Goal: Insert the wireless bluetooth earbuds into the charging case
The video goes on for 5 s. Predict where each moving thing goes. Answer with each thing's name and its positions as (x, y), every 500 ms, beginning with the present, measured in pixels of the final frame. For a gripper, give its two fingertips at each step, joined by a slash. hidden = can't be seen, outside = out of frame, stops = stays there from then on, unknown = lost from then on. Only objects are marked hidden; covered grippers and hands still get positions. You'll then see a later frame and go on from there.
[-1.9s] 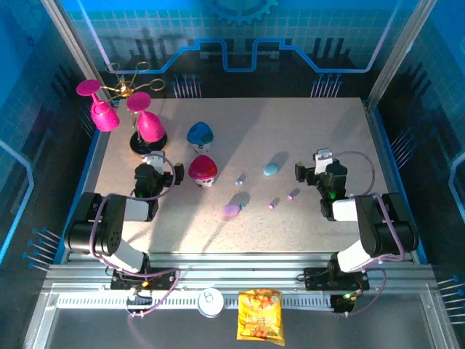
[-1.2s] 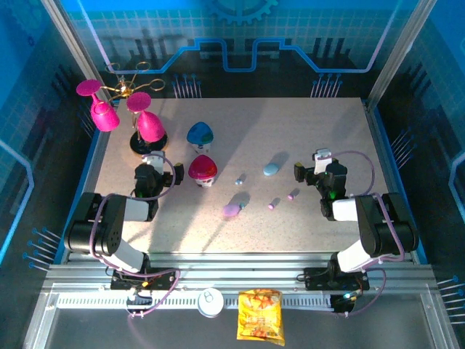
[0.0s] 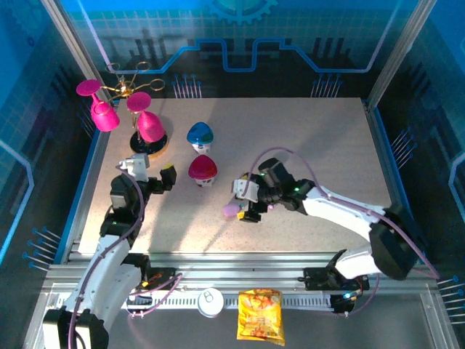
purple charging case: (232, 210) (232, 210) (232, 210) (232, 210) (232, 208) (244, 190) (249, 185) stops
robot's left gripper: (144, 164)/(170, 165) (145, 166)/(171, 167) (144, 167)/(170, 168) (144, 168)/(169, 168) (146, 168)/(172, 169) (198, 165)/(215, 186) (233, 178)/(237, 204) (245, 182)/(246, 202) (247, 181)/(248, 200) stops
robot's right gripper: (240, 213)/(242, 186) (236, 218)/(234, 197) (233, 215)/(231, 199) (236, 216)/(233, 202) (236, 212)/(234, 203) (249, 188)/(250, 179) (252, 192)/(252, 183) stops

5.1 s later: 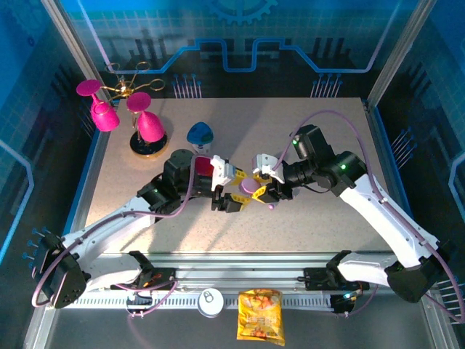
purple charging case: (250, 186) (249, 188) (250, 189) (251, 189) (251, 189) (252, 189) (252, 188) (251, 187) (252, 184) (255, 179) (256, 176)
robot's left gripper: (251, 183)/(251, 200) (251, 183)/(251, 200) (250, 185)/(251, 200) (251, 185)/(251, 200) (251, 185)/(251, 201) (251, 187)/(251, 198) (250, 187)/(251, 197) (250, 183)/(251, 194) (250, 183)/(251, 193) (253, 179)/(254, 188) (255, 174)/(256, 183)
robot's right gripper: (253, 194)/(253, 184) (253, 194)/(252, 185) (254, 196)/(253, 187) (255, 197)/(255, 188) (254, 197)/(254, 188) (255, 197)/(255, 187) (256, 197)/(257, 171) (258, 190)/(262, 164) (260, 177)/(270, 150) (263, 170)/(275, 143) (269, 176)/(279, 151)

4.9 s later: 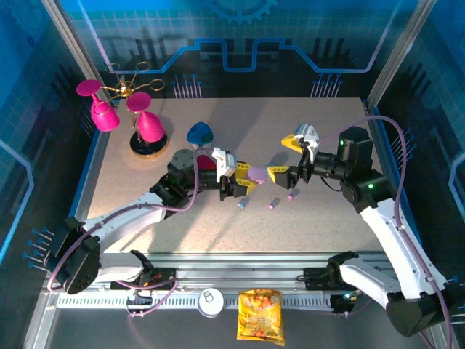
robot's left gripper: (255, 173)/(256, 183) (253, 178)/(253, 187) (250, 176)/(251, 185) (251, 179)/(252, 188) (252, 181)/(252, 190) (252, 181)/(252, 190) (252, 173)/(253, 195) (250, 168)/(254, 191) (250, 170)/(253, 190) (251, 171)/(253, 189) (251, 175)/(252, 185)
robot's right gripper: (270, 168)/(282, 144) (259, 187)/(265, 166) (259, 183)/(265, 165) (261, 178)/(268, 161) (262, 173)/(263, 170) (263, 171)/(263, 171) (267, 166)/(267, 166) (264, 166)/(264, 166) stops

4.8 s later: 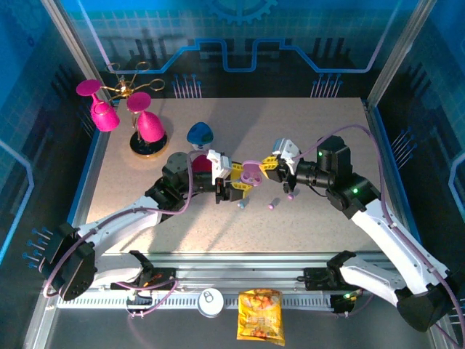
purple charging case: (251, 174) (251, 173) (250, 173) (248, 174) (245, 176) (240, 178) (240, 179) stops
robot's left gripper: (251, 174)/(252, 186) (251, 175)/(252, 185) (249, 173)/(251, 183) (250, 174)/(251, 183) (246, 176)/(247, 186) (241, 177)/(242, 188) (241, 178)/(242, 189) stops
robot's right gripper: (262, 165)/(262, 165) (259, 170)/(265, 156) (278, 156)/(293, 142) (291, 174)/(308, 173) (273, 196)/(283, 193) (268, 202)/(272, 198) (268, 205)/(271, 202) (268, 207)/(271, 204) (269, 208)/(272, 204) (265, 206)/(270, 200) (269, 208)/(273, 202)

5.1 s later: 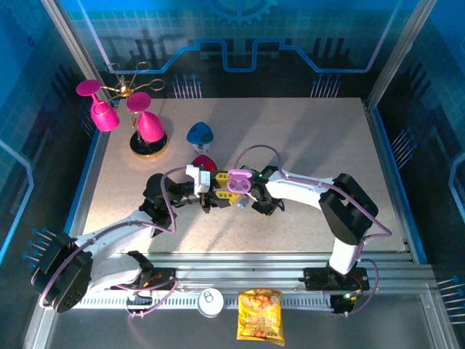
purple earbud: hidden hidden hidden hidden hidden hidden (273, 209) (267, 205) (257, 198) (246, 191) (243, 189)
robot's right gripper: (270, 208)/(274, 202) (272, 210)/(275, 205) (273, 210)/(275, 206) (273, 207)/(274, 206) (279, 199)/(281, 199) (278, 201)/(279, 201) (273, 205)/(274, 205) (274, 205)/(274, 205) (261, 192)/(261, 192) (252, 193)/(252, 193) (248, 187)/(248, 187)

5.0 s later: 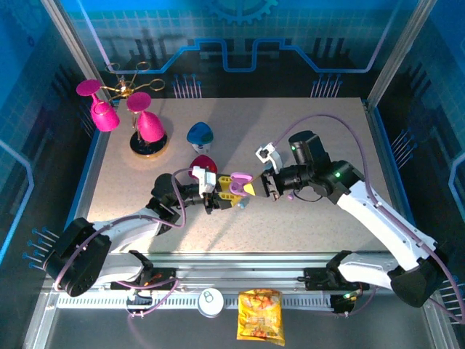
robot's right gripper: (248, 187)/(248, 187) (250, 189)/(250, 189) (247, 187)/(250, 185) (247, 185)/(254, 179) (263, 182)/(271, 177) (290, 194)/(300, 196) (290, 193)/(297, 192) (289, 196)/(294, 193) (289, 195)/(292, 193) (289, 197)/(291, 195) (284, 193)/(286, 192)

